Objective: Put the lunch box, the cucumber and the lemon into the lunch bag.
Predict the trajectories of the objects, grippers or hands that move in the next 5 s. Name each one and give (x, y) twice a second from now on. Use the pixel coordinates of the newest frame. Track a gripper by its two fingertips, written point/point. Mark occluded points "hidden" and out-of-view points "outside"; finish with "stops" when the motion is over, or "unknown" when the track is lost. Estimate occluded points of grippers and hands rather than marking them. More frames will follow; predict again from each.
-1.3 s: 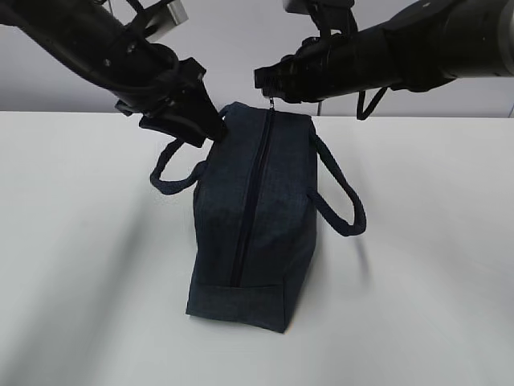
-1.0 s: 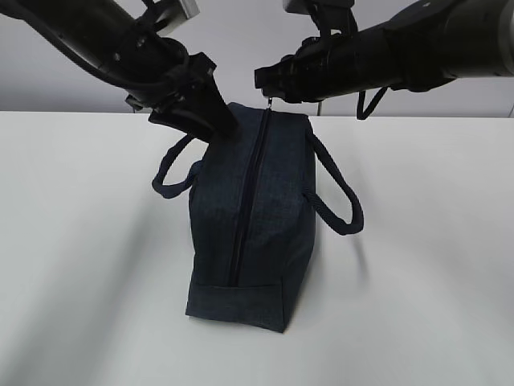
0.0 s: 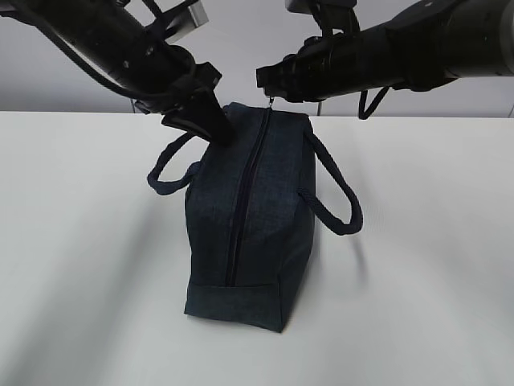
dark blue lunch bag: (250, 216) (254, 212) (249, 198) (239, 184) (251, 186) (259, 180) (260, 196) (259, 216) (255, 208) (250, 154) (276, 178)
robot's left gripper: (229, 141)/(230, 141) (237, 137)/(237, 137) (245, 135)/(245, 135) (241, 107)/(242, 107) (257, 102)/(257, 102) (266, 84)/(266, 84) (263, 75)/(263, 75) (265, 98)/(265, 98) (252, 99)/(252, 99) (277, 53)/(277, 53) (275, 92)/(275, 92)
robot's right gripper: (271, 89)/(271, 89) (283, 85)/(283, 85) (288, 80)/(288, 80) (283, 67)/(283, 67) (282, 69)/(282, 69) (287, 68)/(287, 68) (285, 67)/(285, 67) (286, 62)/(292, 62) (294, 2)/(317, 10) outside outside

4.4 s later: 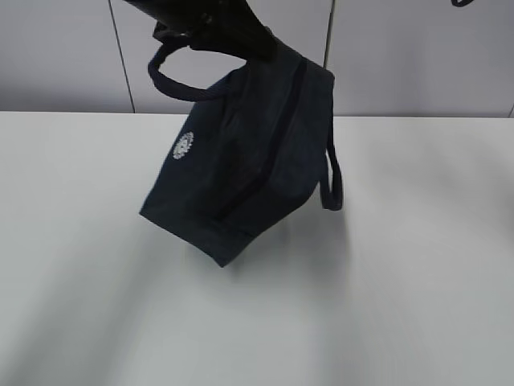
dark blue lunch bag: (247, 151) (273, 175) (275, 180) stops
robot's left gripper: (269, 52)/(269, 52) (281, 86)/(281, 86) (260, 99)/(262, 98) (228, 106)/(249, 91) (162, 46)/(187, 39) outside outside outside stops

